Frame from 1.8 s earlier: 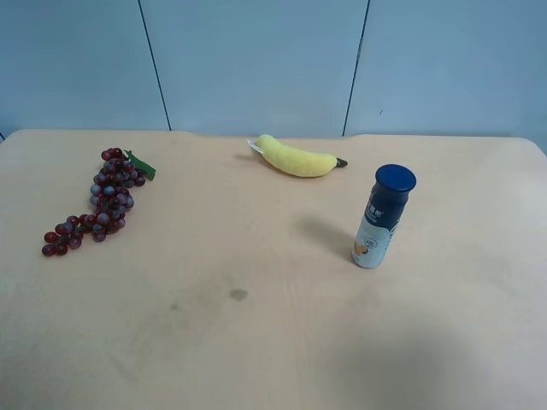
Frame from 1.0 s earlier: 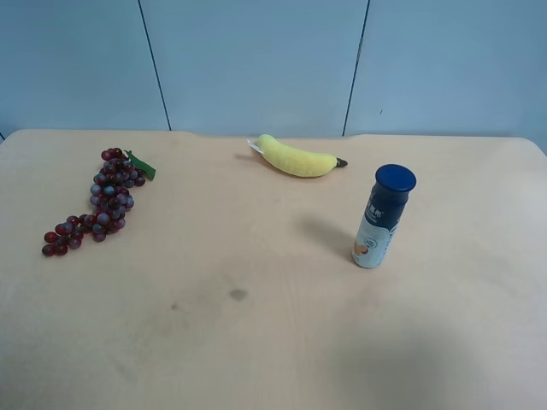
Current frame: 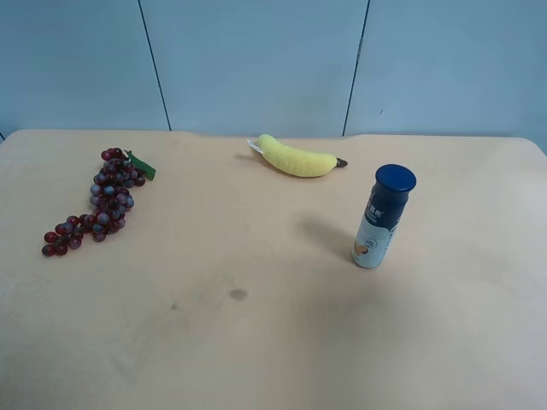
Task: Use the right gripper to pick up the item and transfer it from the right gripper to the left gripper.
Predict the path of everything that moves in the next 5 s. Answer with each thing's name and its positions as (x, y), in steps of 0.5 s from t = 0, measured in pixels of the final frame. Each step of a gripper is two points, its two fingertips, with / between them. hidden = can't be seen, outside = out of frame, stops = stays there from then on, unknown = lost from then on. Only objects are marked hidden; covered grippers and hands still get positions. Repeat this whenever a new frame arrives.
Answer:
blue and white drink bottle: (382, 216) (382, 216) (382, 216) (382, 216) (382, 216) (378, 205) (369, 187) (333, 176) (285, 179) (236, 175) (199, 162)
right gripper: outside (441, 155)/(519, 127) (386, 187)/(449, 153) (361, 214)/(415, 178) (367, 218)/(404, 193) (369, 202)/(395, 185) (359, 182)/(387, 168) (326, 164)/(355, 157) (282, 160)/(310, 157) (234, 153)/(263, 154) (199, 139)/(229, 144)

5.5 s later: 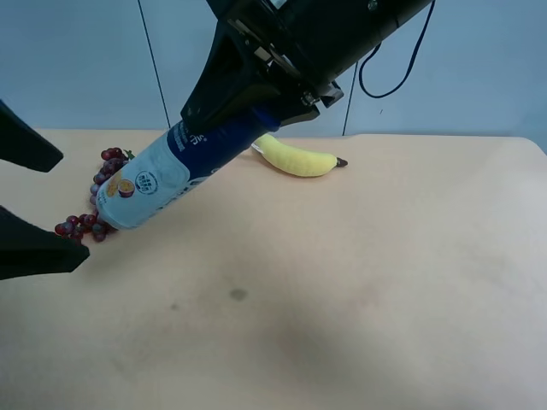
blue and white drink bottle: (186, 157) (180, 154) (165, 168) (159, 175) stops
left gripper: (88, 253)/(62, 156) (168, 242)/(138, 143) (186, 234)/(155, 145) (181, 230)/(155, 158) (177, 222)/(157, 168) stops
right gripper: (188, 132)/(218, 139) (182, 128)/(212, 136) (170, 147)/(198, 152) (166, 152)/(194, 158) (166, 152)/(194, 158) (162, 153)/(221, 169) (169, 171)/(249, 176) outside outside outside outside

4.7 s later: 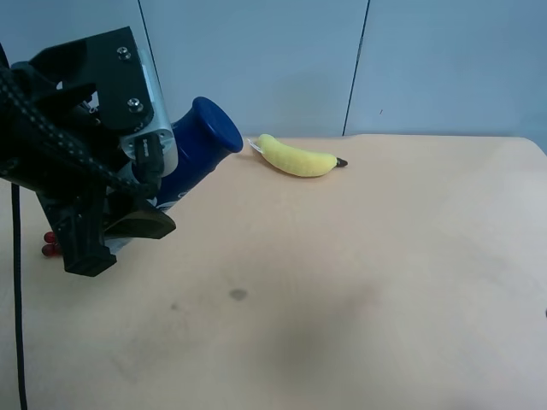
blue and white drink bottle: (156, 178) (156, 178) (156, 178) (156, 177) (156, 175) (190, 211) (183, 212) (176, 228) (175, 243) (176, 249) (176, 249)
left gripper: (175, 225)/(156, 171) (175, 225)/(156, 171) (175, 225)/(156, 171) (177, 225)/(156, 171) (179, 225)/(156, 171) (196, 240)/(173, 201) (191, 234)/(173, 205) (186, 249)/(168, 222) (183, 263)/(163, 231) (174, 214)/(152, 192) (137, 145)/(118, 132)

